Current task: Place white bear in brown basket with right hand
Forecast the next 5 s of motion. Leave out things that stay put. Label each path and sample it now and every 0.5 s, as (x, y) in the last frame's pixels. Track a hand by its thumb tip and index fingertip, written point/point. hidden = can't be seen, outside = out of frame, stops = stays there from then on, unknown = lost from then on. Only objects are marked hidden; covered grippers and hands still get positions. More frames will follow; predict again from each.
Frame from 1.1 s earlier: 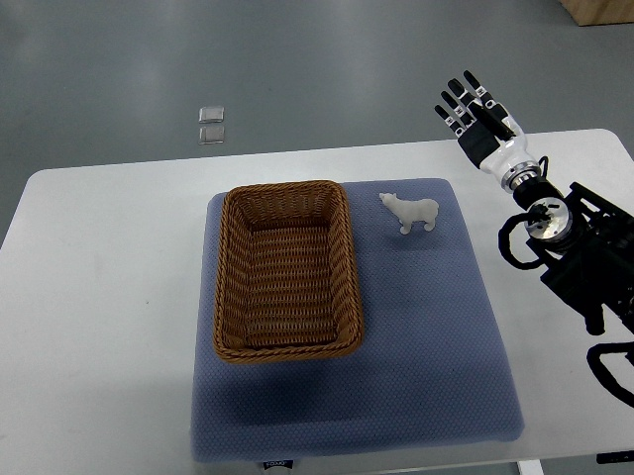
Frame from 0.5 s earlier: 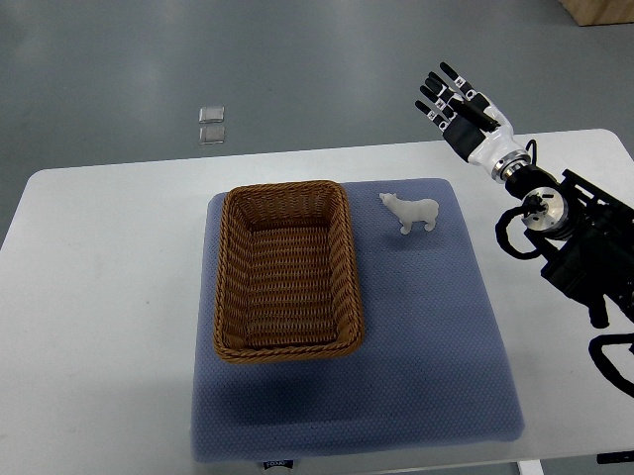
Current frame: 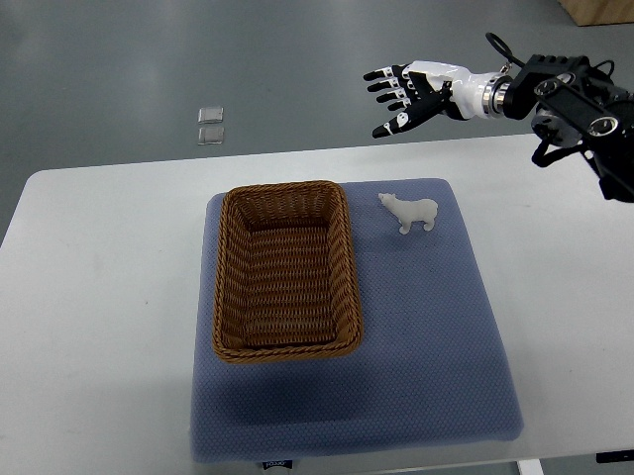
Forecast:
white toy bear: (410, 212) (410, 212) (410, 212) (410, 212) (413, 191) (415, 136) (378, 98) (304, 149) (256, 226) (275, 236) (284, 244)
black and white robot hand: (374, 135)/(365, 77) (389, 175)/(374, 119) (404, 215)/(383, 162) (406, 228)/(394, 187) (406, 208)/(401, 174) (409, 153)/(405, 116) (376, 118)/(367, 74) (302, 169)/(289, 126) (253, 242)/(240, 205) (276, 252)/(258, 215) (290, 261)/(263, 220)

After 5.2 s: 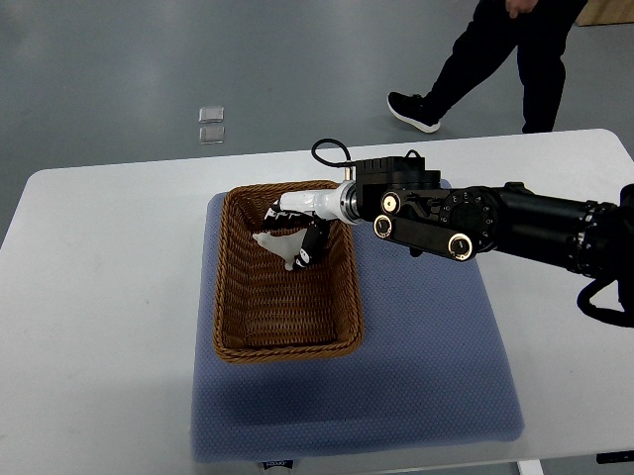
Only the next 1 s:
black and white robot hand: (296, 264)/(266, 223) (308, 190)/(296, 143) (320, 116)/(326, 64)

